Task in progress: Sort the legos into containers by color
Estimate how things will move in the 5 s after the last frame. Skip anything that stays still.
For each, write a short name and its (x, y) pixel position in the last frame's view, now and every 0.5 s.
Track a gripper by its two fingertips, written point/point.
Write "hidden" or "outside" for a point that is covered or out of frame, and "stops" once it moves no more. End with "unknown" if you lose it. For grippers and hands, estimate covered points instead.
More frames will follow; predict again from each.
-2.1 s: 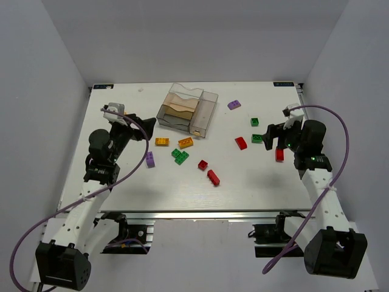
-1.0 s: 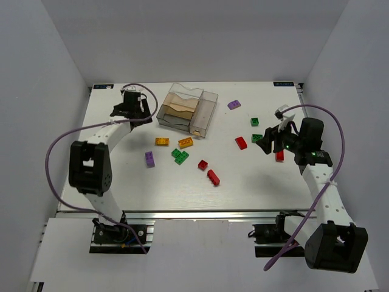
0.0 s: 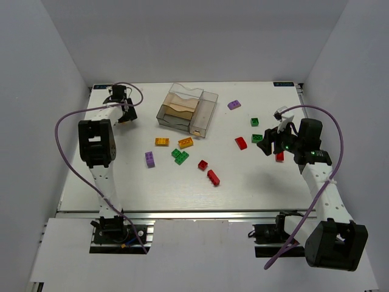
chunky yellow lego brick: (125, 118) (129, 116) (145, 111) (160, 110) (173, 112) (176, 111) (178, 114) (183, 120) (183, 120) hidden (183, 120)
robot's left gripper: (115, 124)/(130, 120) (120, 120)/(128, 118) (141, 108)/(148, 104) (165, 112)/(171, 105) (174, 118)/(179, 110) (177, 117)/(182, 109) (177, 118)/(184, 107) (180, 113)/(181, 112) (143, 126)/(159, 122) (120, 132)/(140, 128) (117, 130)/(138, 127)
robot's right gripper: (257, 143)/(268, 137) (257, 143)/(268, 138) (258, 143)/(268, 138) (258, 142)/(268, 137) (259, 142)/(269, 137) (259, 142)/(269, 137) (259, 142)/(269, 137) (248, 152)/(257, 139) (209, 156)/(204, 142) (183, 143)/(178, 129) (189, 150)/(183, 137)

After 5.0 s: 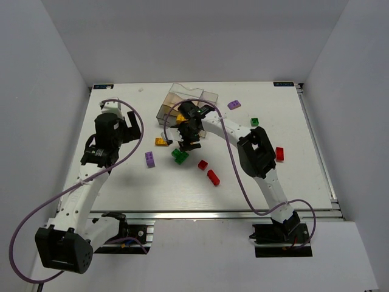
flat orange-yellow lego brick: hidden hidden (181, 135) (172, 113) (175, 114) (171, 120) (167, 120) stops
orange-yellow lego brick: (162, 142) (162, 142) (162, 142) (162, 142) (162, 142) (162, 142) (162, 142) (162, 142) (162, 142) (162, 142) (165, 131)
robot's left gripper: (117, 130)/(138, 127) (117, 130)/(137, 127) (119, 131)/(139, 127) (140, 137)/(154, 127) (155, 143)/(163, 127) (159, 148)/(165, 131) (159, 141)/(166, 129) (154, 152)/(162, 139) (158, 150)/(166, 137) (160, 147)/(165, 139) (164, 141)/(168, 136)
robot's right gripper: (189, 150)/(183, 137) (188, 148)/(184, 138) (187, 147)/(185, 141) (173, 118)/(174, 111) (178, 113)/(180, 107) (176, 117)/(181, 106) (201, 119)/(211, 106) (223, 126)/(236, 116) (231, 123)/(244, 114) (233, 123)/(246, 114) (236, 122)/(248, 114)

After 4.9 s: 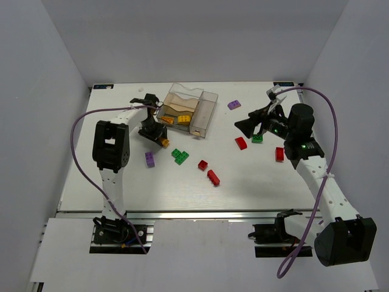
orange-yellow lego brick: (163, 141) (171, 106) (173, 115) stops
medium green lego brick: (257, 139) (257, 139) (257, 139) (257, 139) (257, 139) (257, 139) (257, 139) (257, 139) (257, 139) hidden (196, 98)
robot's left gripper: (163, 145)/(166, 140) (171, 110)/(174, 104) (173, 119)/(176, 114) (174, 119)/(179, 109) (169, 118)/(170, 118) (142, 139)/(159, 138) (133, 134)/(152, 134) (132, 134)/(151, 134) (131, 134)/(150, 134) (131, 135)/(150, 135) (129, 137)/(148, 136)
robot's right gripper: (235, 122)/(248, 114) (237, 121)/(249, 113) (238, 121)/(251, 113) (238, 124)/(250, 115) (238, 130)/(241, 127) (250, 136)/(257, 124) (255, 137)/(255, 124) (256, 143)/(255, 130) (257, 142)/(257, 139) (232, 127)/(233, 121) (198, 99)/(202, 94)

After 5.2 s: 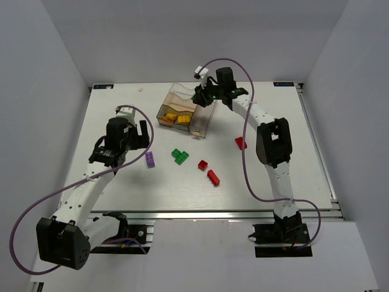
medium green lego brick: (196, 98) (189, 100) (188, 112) (188, 112) (188, 112) (188, 112) hidden (188, 112) (188, 112) hidden (188, 112)
small green lego brick: (176, 153) (176, 153) (176, 153) (176, 153) (176, 153) (176, 153) (176, 153) (176, 153) (177, 152) (179, 145) hidden
robot's left gripper: (129, 137)/(148, 137) (129, 137)/(148, 137) (131, 138)/(149, 137) (163, 138)/(163, 138) (170, 149)/(182, 150) (168, 151)/(182, 150) (175, 152)/(186, 143) (169, 156)/(180, 147) (173, 156)/(179, 152) (184, 129)/(190, 126) (190, 98)/(197, 97)
robot's right gripper: (193, 101)/(196, 97) (186, 103)/(190, 98) (185, 104)/(192, 94) (208, 91)/(209, 90) (227, 131)/(235, 124) (232, 129)/(239, 123) (235, 129)/(241, 123) (238, 128)/(244, 123) (242, 127)/(248, 122) (246, 125)/(247, 124) (247, 125)/(247, 125)

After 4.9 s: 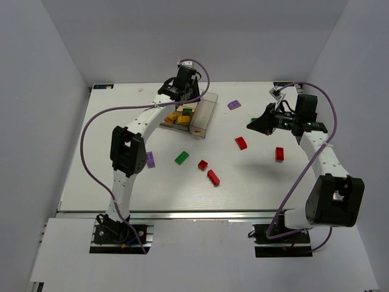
small green lego brick: (255, 122) (255, 122) (255, 122) (255, 122) (255, 122) (255, 122) (244, 119) hidden hidden (185, 111) (185, 111)
robot's left gripper: (191, 98)/(198, 97) (186, 99)/(192, 98) (182, 101)/(194, 100) (172, 118)/(179, 118) (150, 118)/(167, 119) (148, 117)/(165, 118) (148, 118)/(165, 118) (149, 119)/(166, 120) (149, 119)/(166, 121) (160, 121)/(162, 121) (171, 144)/(181, 146)
robot's right gripper: (247, 125)/(247, 125) (247, 125)/(247, 125) (248, 127)/(253, 123) (251, 116)/(267, 114) (249, 117)/(260, 116) (252, 121)/(259, 120) (241, 120)/(246, 118) (205, 99)/(207, 94) (187, 101)/(191, 97) (182, 103)/(189, 97) (208, 109)/(208, 109)

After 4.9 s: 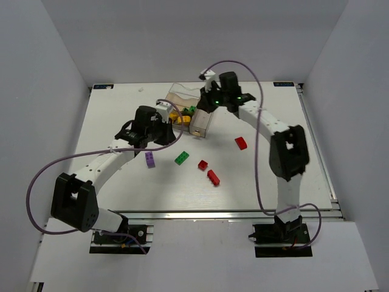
long green lego brick: (182, 158) (182, 158) (182, 158) (181, 158) (181, 156) (187, 144) hidden hidden (177, 103) (181, 107) (180, 109)
robot's left gripper: (173, 138)/(176, 138) (173, 154)/(185, 156) (179, 153)/(189, 160) (178, 154)/(185, 160) (178, 155)/(184, 160) (181, 153)/(185, 157) (195, 96)/(200, 99) (180, 98)/(186, 98) (175, 99)/(180, 95) (178, 103)/(181, 97) (186, 96)/(186, 96)
robot's right gripper: (198, 107)/(198, 107) (223, 136)/(229, 130) (236, 128)/(241, 122) (240, 128)/(245, 122) (246, 126)/(249, 121) (247, 125)/(251, 121) (249, 125)/(252, 121) (249, 125)/(251, 122) (249, 125)/(252, 122) (250, 126)/(253, 122) (249, 129)/(253, 123)

